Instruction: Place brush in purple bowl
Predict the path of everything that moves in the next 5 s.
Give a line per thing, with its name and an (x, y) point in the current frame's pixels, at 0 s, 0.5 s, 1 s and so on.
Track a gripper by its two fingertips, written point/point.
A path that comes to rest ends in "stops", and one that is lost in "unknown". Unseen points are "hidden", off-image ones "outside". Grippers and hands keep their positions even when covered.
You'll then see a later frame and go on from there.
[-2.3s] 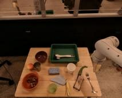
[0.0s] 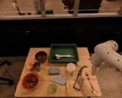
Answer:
robot's right gripper: (93, 74)/(89, 60) (92, 76)/(87, 62) (90, 79)/(85, 64) (89, 78)/(83, 64) (83, 75)/(77, 61) (79, 70)/(74, 56) (76, 65)/(71, 52) (72, 63)/(69, 51) (70, 61)/(68, 49) (69, 59)/(67, 48) (67, 60)/(66, 48)

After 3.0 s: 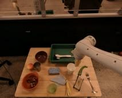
robot's right gripper: (76, 65)/(71, 52) (72, 63)/(69, 51) (70, 61)/(68, 49) (69, 59)/(67, 48) (67, 60)/(66, 48) (66, 60)/(64, 49) (65, 60)/(64, 50) (64, 61)/(63, 51) (64, 60)/(63, 53) (61, 58)/(60, 53) (61, 57)/(60, 52)

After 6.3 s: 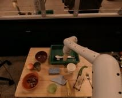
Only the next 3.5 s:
white dish brush: (64, 57) (64, 57) (64, 57) (64, 57) (65, 57) (65, 56) (65, 55) (65, 55)
robot's right gripper: (64, 60)/(63, 51) (65, 61)/(65, 52) (66, 60)/(65, 54) (66, 58)/(66, 57) (66, 57)/(66, 57) (66, 57)/(66, 56) (66, 56)/(66, 56) (65, 55)/(65, 54)

